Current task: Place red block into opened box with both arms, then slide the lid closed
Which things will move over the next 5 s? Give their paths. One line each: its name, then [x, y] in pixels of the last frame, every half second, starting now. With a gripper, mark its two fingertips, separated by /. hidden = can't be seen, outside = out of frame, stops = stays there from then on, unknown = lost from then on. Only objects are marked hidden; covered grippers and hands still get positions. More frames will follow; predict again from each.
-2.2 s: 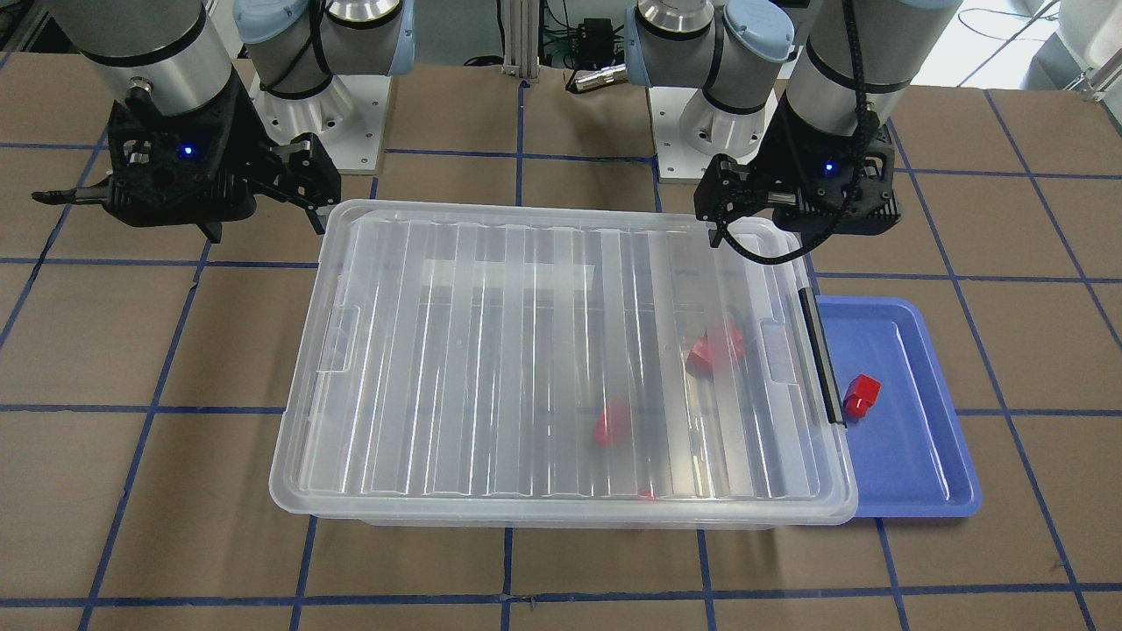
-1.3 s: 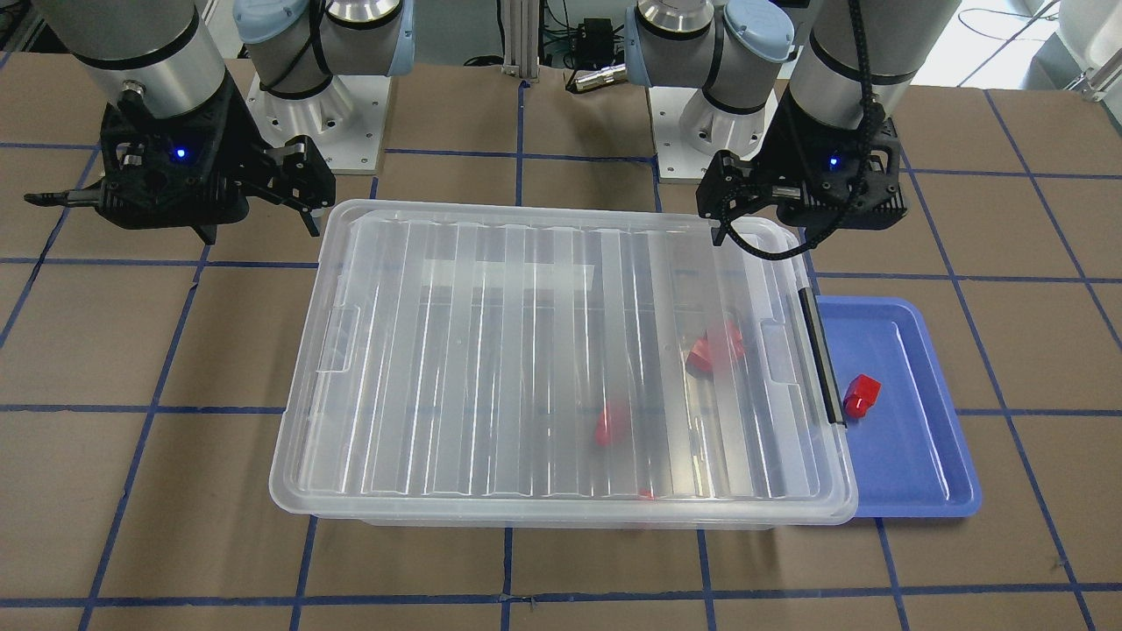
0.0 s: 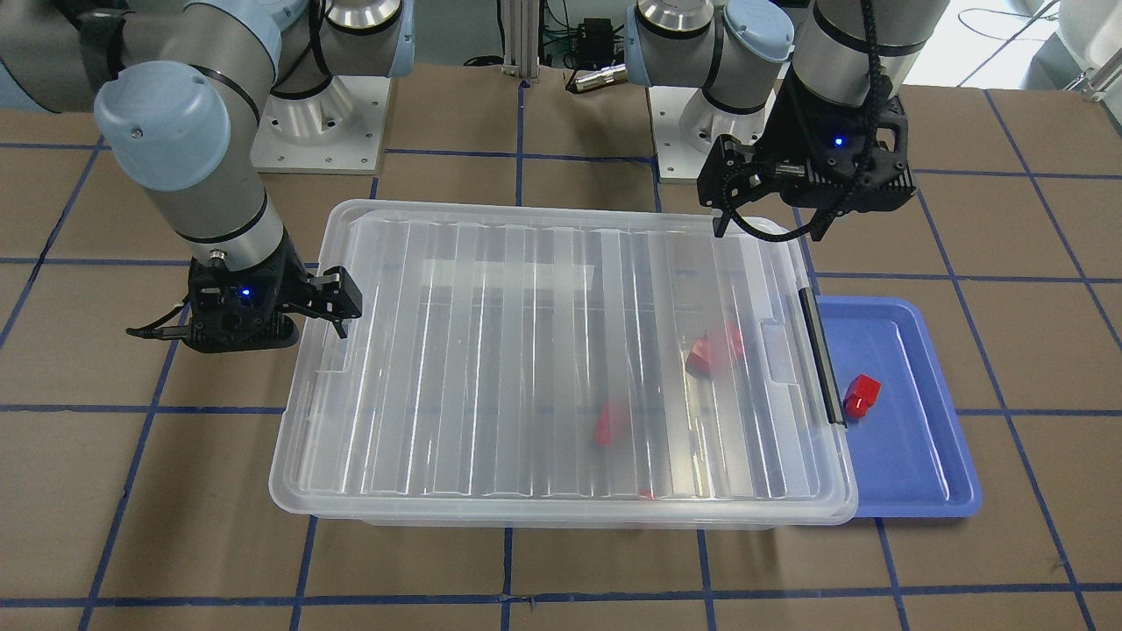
clear plastic lid: [563, 358] [530, 357] [497, 356] [460, 355] [417, 355] [388, 354] [381, 354] stops
red block: [861, 396] [861, 396] [861, 396] [861, 396] [861, 396] [861, 396] [861, 396] [887, 389] [926, 378] [854, 374] [773, 371]
robot's left gripper: [807, 237]/[719, 233] [818, 249]/[737, 247] [891, 289]/[818, 290] [935, 346]/[868, 334] [954, 394]/[889, 367] [908, 397]/[849, 369] [884, 403]/[833, 381] [878, 398]/[855, 389] [932, 379]/[906, 373] [848, 351]/[820, 349] [761, 354]/[735, 354]
robot's right gripper: [339, 329]/[261, 335] [311, 333]/[230, 335] [271, 337]/[186, 335] [211, 345]/[122, 339] [166, 349]/[76, 338] [136, 348]/[46, 334] [133, 348]/[42, 333] [187, 331]/[96, 329] [269, 263]/[174, 267] [275, 243]/[181, 244] [277, 240]/[183, 241]

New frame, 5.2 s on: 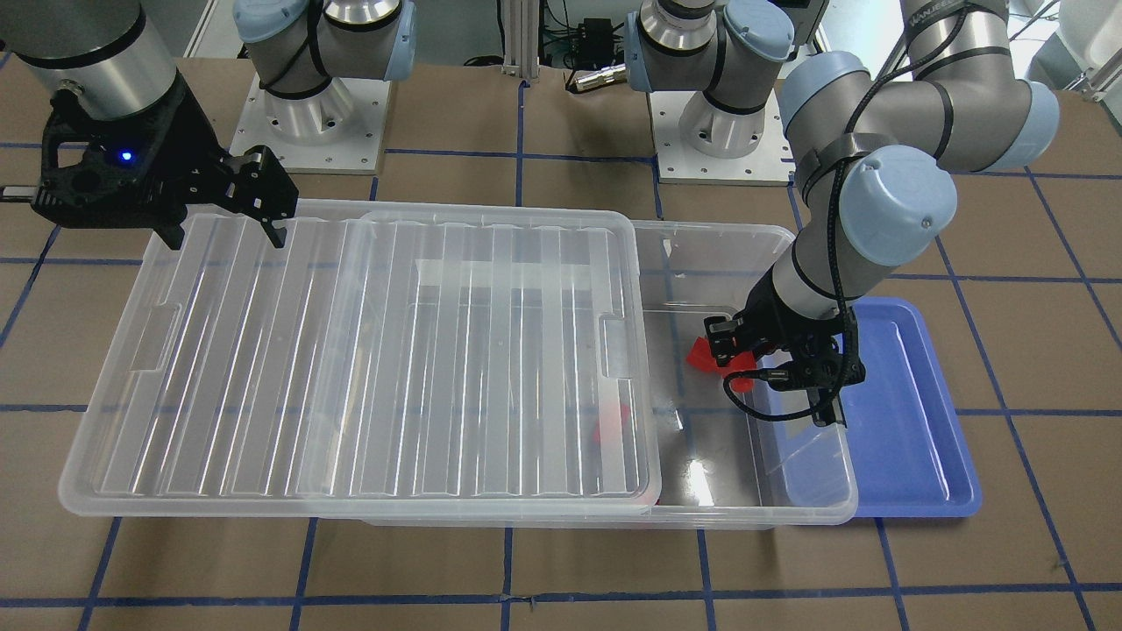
clear plastic lid: [379, 354] [379, 354] [379, 354] [379, 354] [379, 354] [379, 354] [379, 354] [380, 355] [394, 356] [450, 357] [502, 358]
red block: [742, 370] [727, 386] [712, 403] [707, 405] stops
robot's left gripper: [745, 358]/[720, 360] [726, 378]/[703, 380] [718, 394]/[696, 396] [714, 398]/[692, 399] [717, 402]/[690, 403] [757, 393]/[693, 396] [770, 340]/[693, 339] [787, 263]/[700, 259] [823, 247]/[737, 246] [827, 232]/[739, 230] [836, 226]/[746, 222]
robot's right gripper: [277, 241]/[184, 242] [277, 242]/[183, 243] [270, 245]/[175, 247] [258, 245]/[162, 246] [182, 243]/[84, 240] [41, 252]/outside [4, 276]/outside [80, 317]/outside [135, 332]/[55, 334] [190, 338]/[110, 340] [244, 338]/[164, 343]

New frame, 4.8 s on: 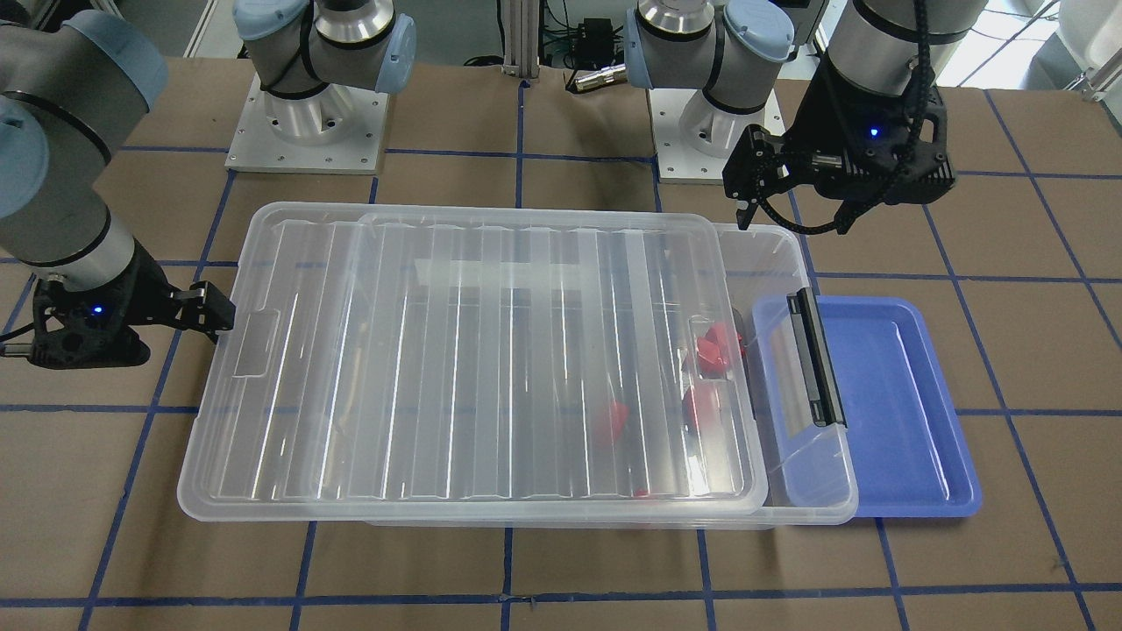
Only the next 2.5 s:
clear plastic lid: [479, 358] [527, 358] [550, 358] [561, 358] stops
robot's left gripper: [833, 228]/[743, 224] [837, 225]/[747, 221] [838, 222]/[748, 218] [849, 220]/[757, 217] [867, 219]/[774, 221] [861, 220]/[769, 221]
robot's right gripper: [218, 338]/[138, 342] [268, 339]/[188, 343] [290, 340]/[210, 343] [276, 341]/[191, 345] [280, 263]/[181, 266] [294, 244]/[195, 246]

